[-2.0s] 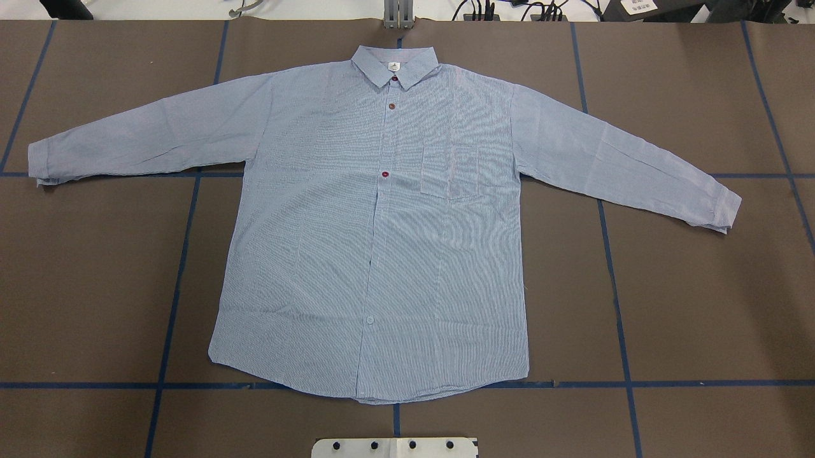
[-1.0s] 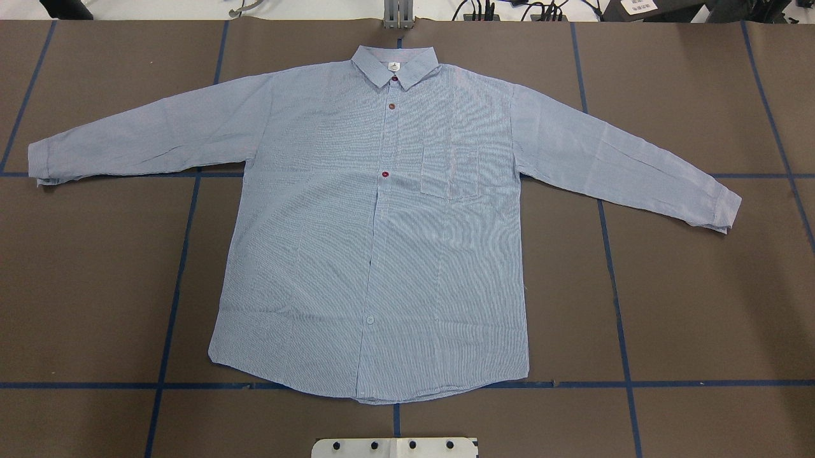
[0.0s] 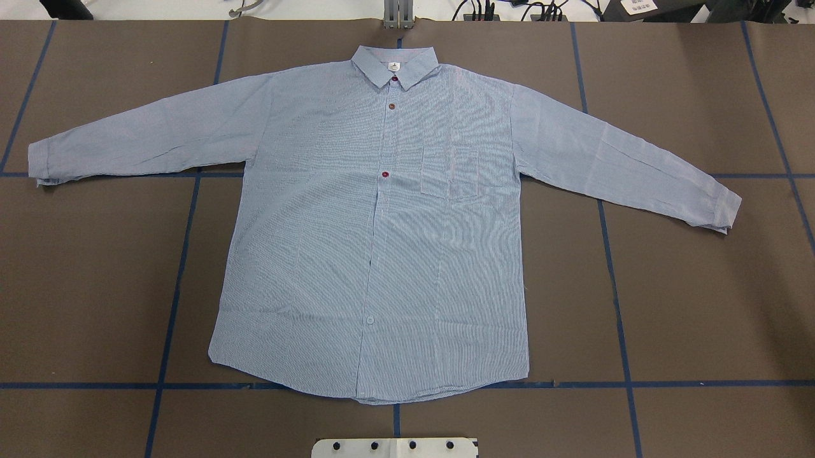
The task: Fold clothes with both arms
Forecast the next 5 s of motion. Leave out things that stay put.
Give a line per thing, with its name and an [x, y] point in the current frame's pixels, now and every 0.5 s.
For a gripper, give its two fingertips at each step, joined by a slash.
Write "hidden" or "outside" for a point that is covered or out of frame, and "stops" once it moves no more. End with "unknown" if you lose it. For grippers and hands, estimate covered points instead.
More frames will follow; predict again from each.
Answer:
light blue striped shirt: [382, 216] [382, 216] [382, 216] [382, 216] [382, 216] [382, 216] [382, 216] [382, 216] [381, 216] [374, 216] [362, 217]
robot's right gripper: outside [777, 174]/outside [718, 193]/[759, 197] [718, 207]/[743, 212] [720, 218]/[743, 222] [716, 222]/[739, 226] [716, 227]/[736, 229] [722, 228]/[725, 229] [707, 219]/[708, 219] [634, 167]/[635, 167] [502, 132]/[504, 132]

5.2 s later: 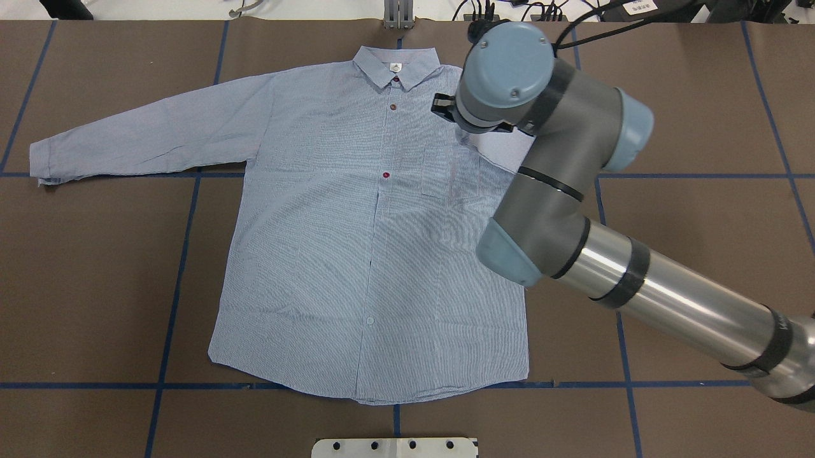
robot's left gripper: outside outside outside outside outside outside outside/[0, 154] [4, 156]/[42, 165] [21, 166]/[52, 174] [26, 170]/[54, 177] [30, 171]/[52, 176]
robot's right gripper: [460, 122]/[461, 122] [362, 93]/[363, 94] [306, 114]/[308, 114] [249, 106]/[284, 114] [286, 83]/[336, 95] [399, 56]/[452, 64] [569, 70]/[623, 66] [622, 86]/[675, 76] stops

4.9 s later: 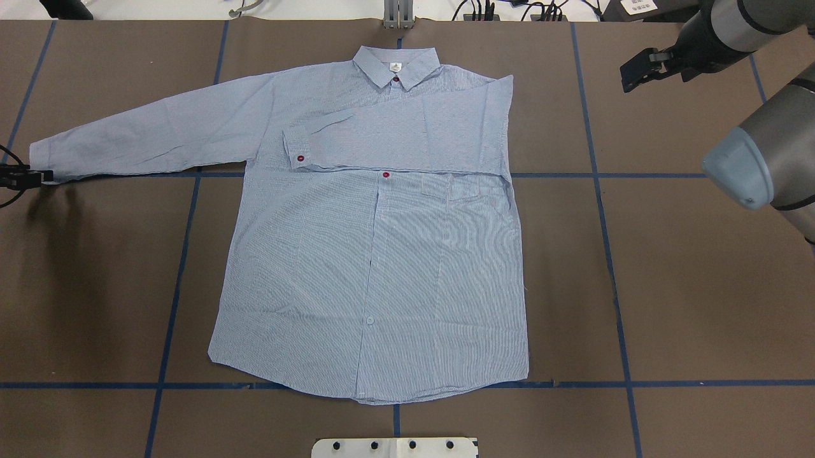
light blue striped shirt: [352, 220] [352, 220] [352, 220] [356, 221] [369, 226] [378, 231] stops
robot's left gripper: [29, 171]/[53, 177] [41, 172]/[46, 173] [58, 167]/[59, 167] [104, 131]/[104, 131] [258, 107]/[258, 107] [413, 101]/[413, 101] [440, 134]/[441, 134] [452, 153]/[484, 151] [405, 157]/[453, 164] [327, 177]/[374, 192] [209, 223]/[255, 239]
robot's right gripper: [625, 86]/[679, 76] [625, 86]/[679, 76] [625, 86]/[679, 76] [625, 85]/[679, 75] [624, 86]/[679, 76] [625, 87]/[679, 77] [625, 87]/[679, 77] [624, 87]/[678, 78] [581, 113]/[635, 112] [530, 209]/[585, 215] [526, 301]/[581, 309]

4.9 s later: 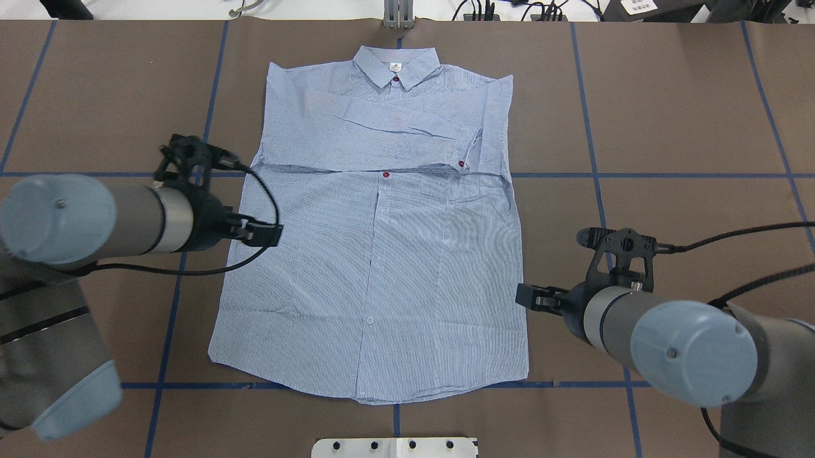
robot's left gripper: [236, 212]/[282, 229] [136, 266]/[181, 278] [171, 311]/[215, 317] [205, 323]/[239, 327] [213, 329]/[233, 331] [211, 334]/[231, 336] [212, 340]/[231, 342] [212, 345]/[231, 347] stops
robot's right gripper: [528, 290]/[584, 298] [523, 315]/[578, 324] [523, 316]/[578, 325] [523, 316]/[578, 325] [522, 318]/[578, 327] stops

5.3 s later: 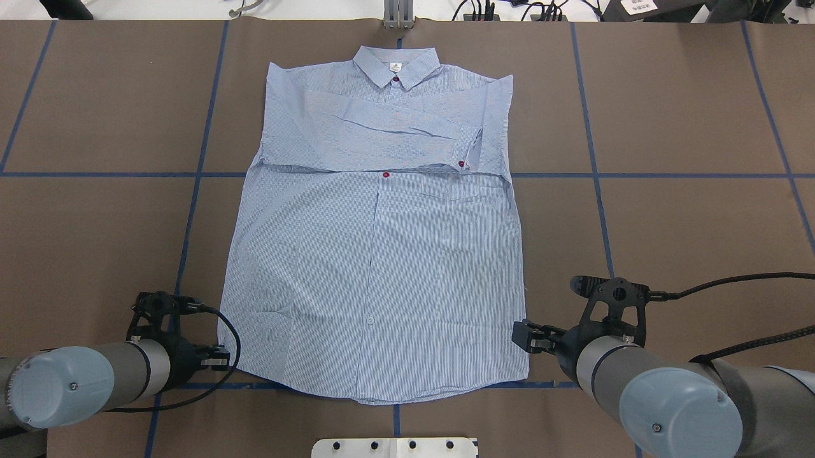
light blue striped shirt: [379, 232] [380, 232] [381, 232] [383, 233] [383, 233] [383, 233] [383, 233] [383, 233] [383, 233] [379, 272] [375, 276]
robot's left gripper: [219, 350]/[225, 351] [225, 350]/[225, 350] [228, 352]/[229, 352] [232, 357]/[233, 357] [233, 358]/[233, 358] [231, 359]/[231, 359] [230, 358]/[231, 358] [231, 358]/[231, 358] [233, 358]/[233, 358] [225, 381]/[225, 381] [171, 390]/[172, 390]
robot's right gripper: [525, 325]/[580, 333] [525, 335]/[579, 345] [521, 364]/[558, 375] [514, 373]/[540, 380] [519, 373]/[543, 380] [523, 373]/[543, 379] [523, 372]/[539, 376] [528, 368]/[528, 369] [524, 363]/[525, 363] [539, 368]/[540, 368] [568, 360]/[569, 360]

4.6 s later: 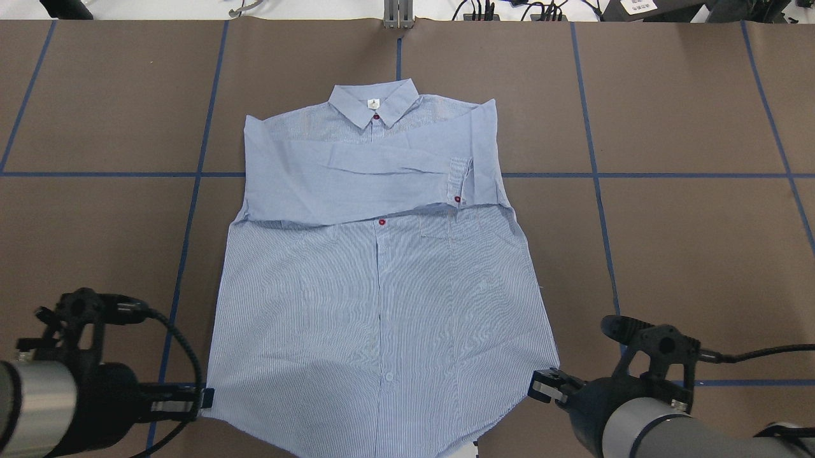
light blue striped shirt: [378, 282] [375, 274] [370, 243] [369, 214] [370, 206] stops
robot's left gripper: [212, 393]/[212, 393] [182, 368]/[183, 369] [234, 217]/[235, 217] [206, 136]/[207, 136] [234, 120]/[234, 120] [251, 115]/[252, 115] [252, 110]/[252, 110] [234, 95]/[248, 102] [192, 91]/[231, 115] [180, 156]/[216, 173] [193, 217]/[229, 231]
robot's right gripper: [550, 374]/[550, 375] [568, 341]/[569, 341] [530, 226]/[531, 226] [516, 155]/[517, 155] [492, 122]/[493, 122] [484, 110]/[484, 110] [493, 99]/[493, 99] [489, 97]/[498, 100] [472, 95]/[515, 106] stops

